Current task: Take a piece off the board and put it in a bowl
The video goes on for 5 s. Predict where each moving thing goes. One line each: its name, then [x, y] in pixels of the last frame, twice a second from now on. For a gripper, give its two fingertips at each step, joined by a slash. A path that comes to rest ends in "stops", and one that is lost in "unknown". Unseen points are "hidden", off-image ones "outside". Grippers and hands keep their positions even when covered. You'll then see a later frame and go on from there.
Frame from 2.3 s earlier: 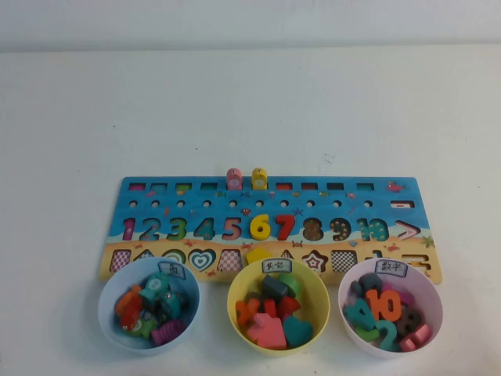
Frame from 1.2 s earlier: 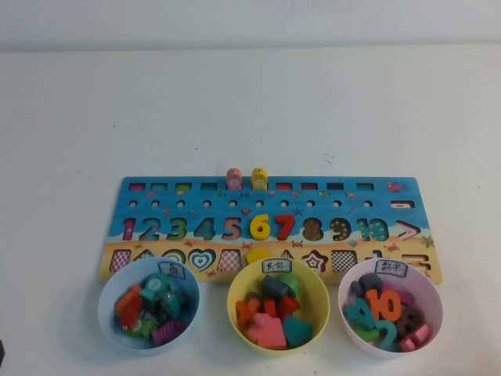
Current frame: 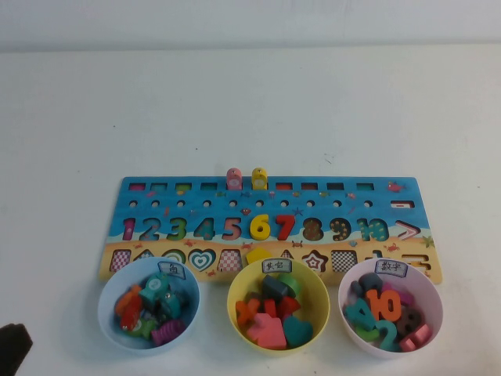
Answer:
robot's left gripper: [16, 336]/[16, 336] [30, 299]/[30, 299] [111, 232]/[111, 232] [196, 155]/[198, 157] [213, 198]/[241, 217] [241, 207]/[264, 218] [253, 214]/[275, 224] [252, 216]/[275, 225] [250, 223]/[273, 233] [250, 224]/[267, 232] [250, 225]/[266, 232]

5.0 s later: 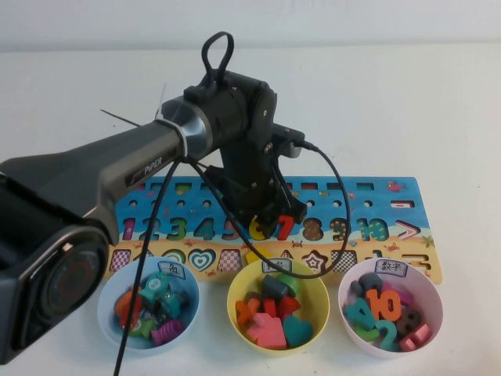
yellow number 6 piece: [259, 227] [257, 227] [256, 226] [254, 225] [250, 224] [249, 224] [248, 223] [248, 223] [246, 223] [244, 216] [292, 233]
blue ocean puzzle board: [270, 230] [268, 230] [266, 230] [264, 228] [261, 227] [260, 227] [259, 226] stops
red number 7 piece: [285, 226] [283, 226] [282, 226] [280, 225] [276, 223] [275, 223] [274, 222] stops
yellow pentagon piece: [258, 258] [256, 258] [254, 258] [252, 257] [249, 255] [248, 255] [247, 255] stops
robot's left gripper: [251, 225]/[267, 232] [248, 223]/[264, 231] [248, 223]/[264, 231] [247, 223]/[263, 230] [242, 221]/[258, 227] [241, 221]/[257, 227] [241, 222]/[257, 229] [240, 222]/[256, 228] [239, 220]/[255, 228] [234, 214]/[249, 222] [279, 204]/[295, 217]

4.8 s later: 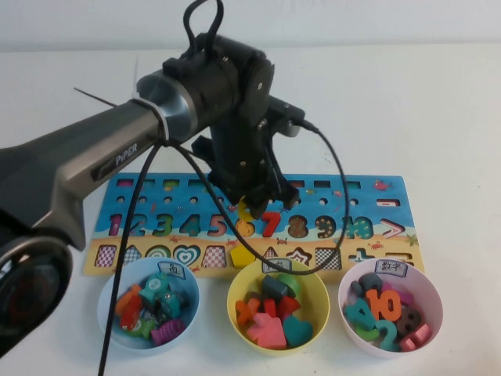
yellow number 6 piece: [248, 208] [342, 261] [377, 299] [385, 307] stops
robot's left gripper: [242, 201]/[258, 210] [335, 244]/[349, 262] [374, 261]/[397, 297] [330, 219]/[331, 221] [281, 213]/[281, 214] [271, 206]/[272, 207] [160, 224]/[161, 224] [1, 307]/[1, 307] outside outside outside

